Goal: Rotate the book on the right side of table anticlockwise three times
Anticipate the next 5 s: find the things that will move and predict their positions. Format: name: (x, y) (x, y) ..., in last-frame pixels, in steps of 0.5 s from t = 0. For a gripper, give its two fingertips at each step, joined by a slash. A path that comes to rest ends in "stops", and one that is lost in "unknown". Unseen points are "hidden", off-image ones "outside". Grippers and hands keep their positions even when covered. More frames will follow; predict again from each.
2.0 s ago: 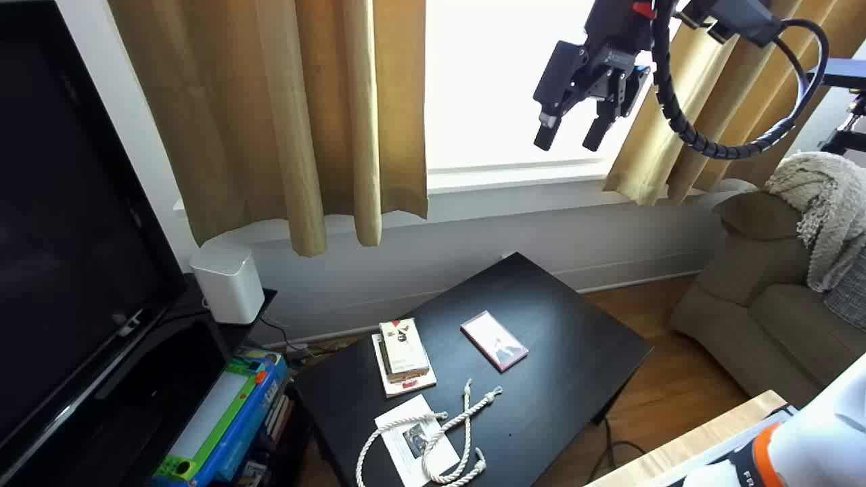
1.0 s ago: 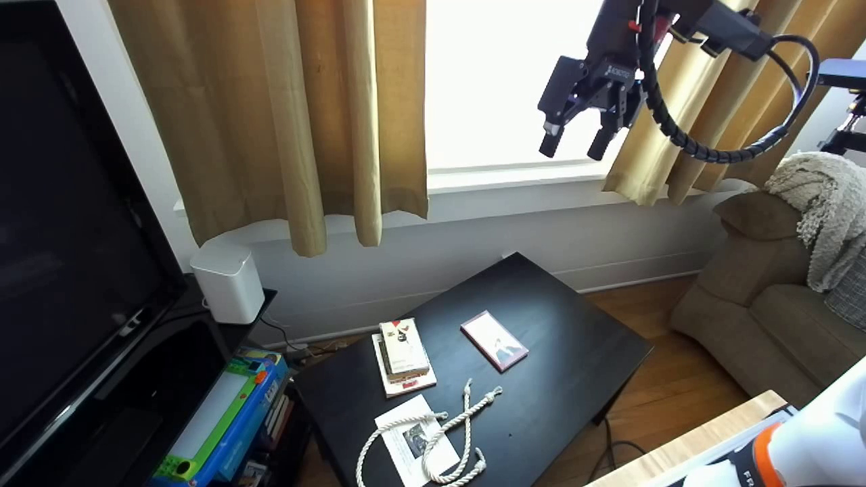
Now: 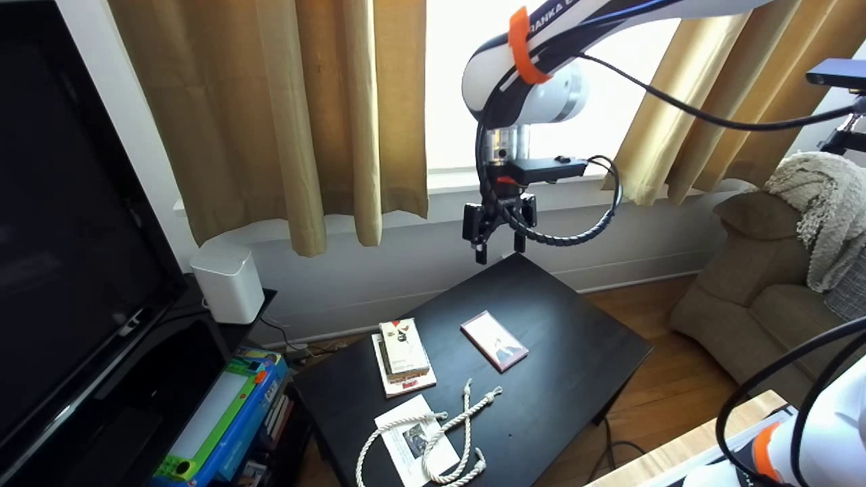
gripper: (520, 251)/(485, 263) (500, 278)/(471, 299) (514, 312)/(488, 336) (515, 315)/(488, 338) (521, 327)/(493, 346) (518, 335)/(491, 354) (514, 340)/(491, 360) (516, 340)/(492, 359) (518, 345)/(496, 364) (513, 348)/(492, 369) (520, 346)/(501, 368)

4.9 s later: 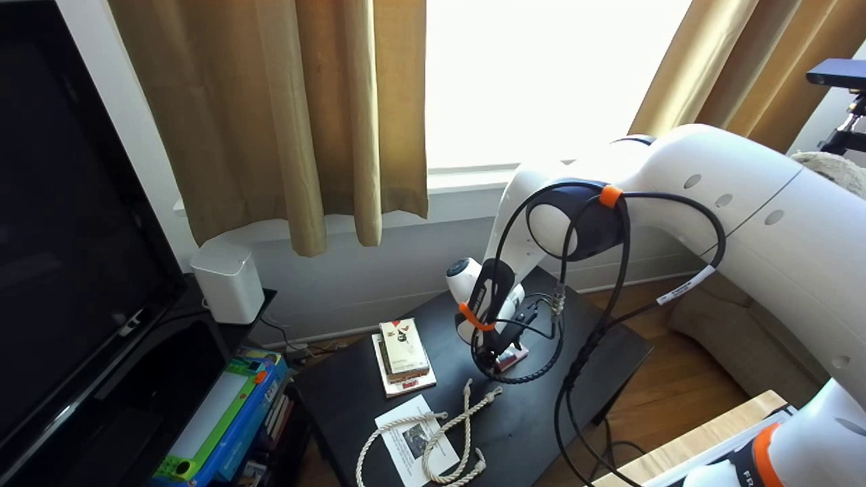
paperback book with glossy yellow cover: (494, 341) (498, 337) (497, 332) (497, 326) (495, 321) (494, 319) (494, 319) (494, 319) (494, 319) (494, 320) (499, 329)
gripper: (518, 348)/(499, 371) (524, 338)/(506, 361) (532, 330)/(513, 352) (548, 320)/(527, 339) (547, 313)/(525, 330) (550, 309)/(528, 326) (547, 298)/(524, 315) (516, 302)/(489, 311) (505, 311)/(479, 317) (505, 317)/(480, 324) (510, 324)/(488, 335)

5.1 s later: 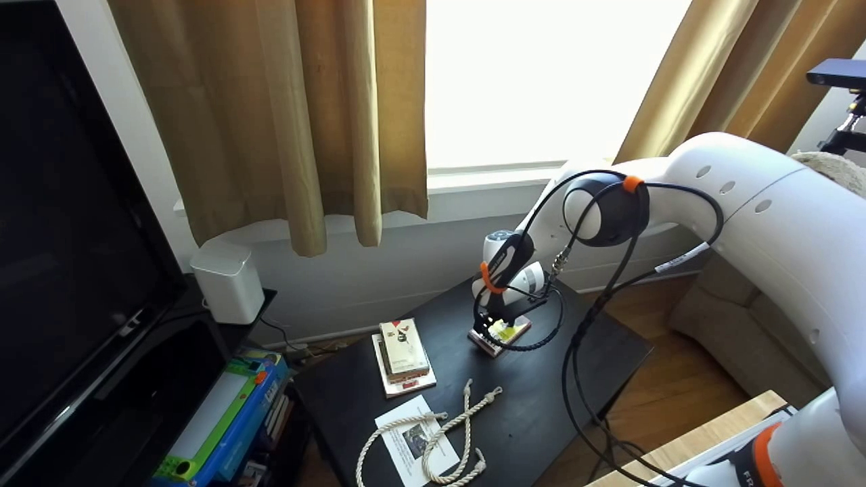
gripper: (511, 325)/(489, 338) (510, 331)/(495, 350) (501, 329)/(493, 352) (501, 317)/(495, 341) (517, 308)/(501, 328) (523, 312)/(500, 325) (518, 315)/(491, 319) (512, 317)/(485, 313) (509, 318)/(483, 312) (502, 321)/(475, 319) (486, 319)/(461, 324)

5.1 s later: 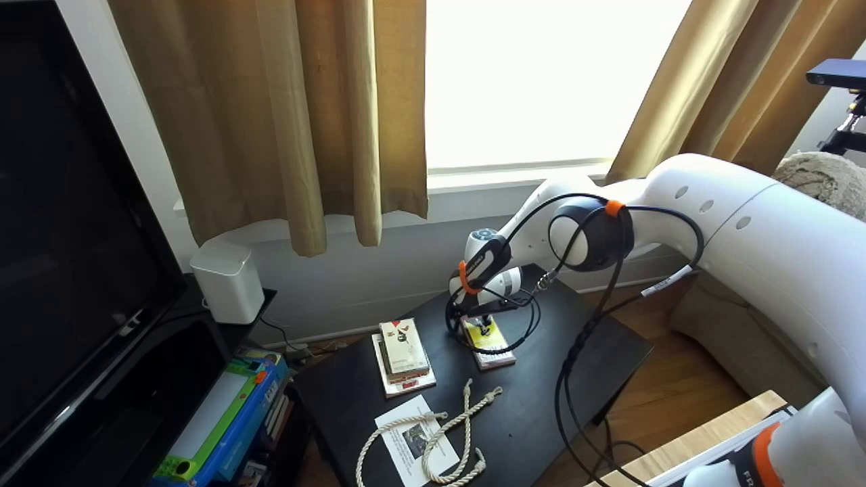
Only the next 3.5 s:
gripper: (485, 319)/(459, 324) (474, 318)/(450, 327) (468, 320)/(446, 331) (472, 313)/(449, 325) (480, 302)/(457, 315) (492, 306)/(468, 319) (511, 306)/(485, 320) (522, 294)/(497, 311)

